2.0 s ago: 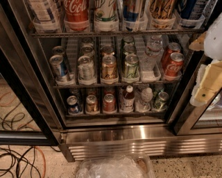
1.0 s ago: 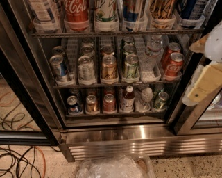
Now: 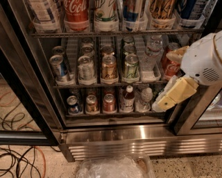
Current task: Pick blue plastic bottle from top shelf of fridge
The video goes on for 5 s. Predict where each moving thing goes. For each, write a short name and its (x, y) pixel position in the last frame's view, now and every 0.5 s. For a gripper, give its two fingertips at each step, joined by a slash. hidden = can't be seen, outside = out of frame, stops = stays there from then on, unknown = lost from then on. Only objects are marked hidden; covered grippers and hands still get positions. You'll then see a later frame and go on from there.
robot gripper: (154, 108)/(167, 55) (151, 106)/(166, 55) (138, 100)/(163, 55) (126, 95)/(159, 55) (120, 92)/(154, 54) (111, 93)/(148, 55) (95, 91)/(140, 55) (85, 87)/(134, 54) (81, 86)/(132, 54) (74, 83)/(127, 51) (68, 74)/(122, 46)

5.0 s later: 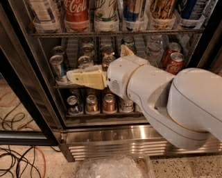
robot gripper: (68, 74)/(122, 46) (98, 62)/(153, 40) (113, 62)/(169, 40) (112, 64)/(168, 40) (101, 68)/(157, 40) (84, 73)/(144, 37) (78, 75)/(139, 37) (74, 75)/(133, 34) (66, 72)/(122, 28) (61, 69)/(114, 24) (57, 68)/(112, 24)

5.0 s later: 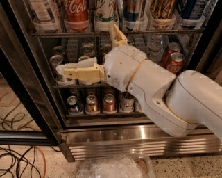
robot gripper: (57, 68)/(112, 24) (48, 64)/(106, 20) (38, 61)/(101, 20) (46, 58)/(108, 21) (43, 59)/(104, 20) (35, 58)/(96, 21) (28, 55)/(91, 24) (30, 52)/(92, 22) (20, 49)/(84, 19) (11, 46)/(77, 17) (6, 44)/(72, 15)

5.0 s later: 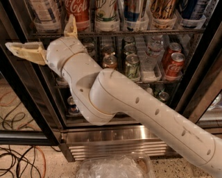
robot gripper: (6, 44)/(72, 15) (8, 45)/(72, 15) (9, 46)/(71, 15) (10, 42)/(73, 13) (14, 37)/(69, 13) (18, 33)/(63, 13) (18, 32)/(63, 13) (19, 27)/(60, 8) (19, 21)/(58, 3) (23, 18)/(61, 1) (26, 15)/(61, 0)

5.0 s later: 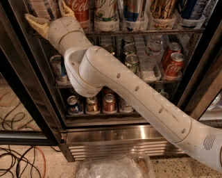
plastic tea bottle with blue label: (44, 10) (44, 10) (43, 9) (42, 9) (42, 8) (42, 8) (42, 8) (40, 5) (39, 4) (38, 2) (36, 2)
robot gripper: (26, 15)/(61, 0) (23, 13)/(59, 0) (24, 10)/(57, 0) (26, 8)/(54, 0) (27, 8)/(53, 0) (27, 8)/(53, 0) (27, 8)/(53, 0) (26, 5)/(53, 0) (24, 3)/(53, 0) (23, 2)/(52, 0) (20, 2)/(50, 0)

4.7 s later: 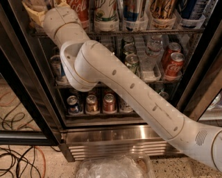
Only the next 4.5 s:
plastic tea bottle with blue label: (38, 2) (35, 2) (33, 1) (30, 1) (29, 3) (32, 10) (39, 24) (47, 37) (57, 48) (66, 59)
robot gripper: (23, 2)/(52, 0) (19, 1)/(50, 0) (16, 1)/(47, 0) (13, 1)/(44, 0) (12, 10)/(43, 0) (16, 25)/(46, 7) (26, 44)/(55, 25) (35, 60)/(63, 40) (44, 70)/(71, 50) (53, 79)/(80, 59)

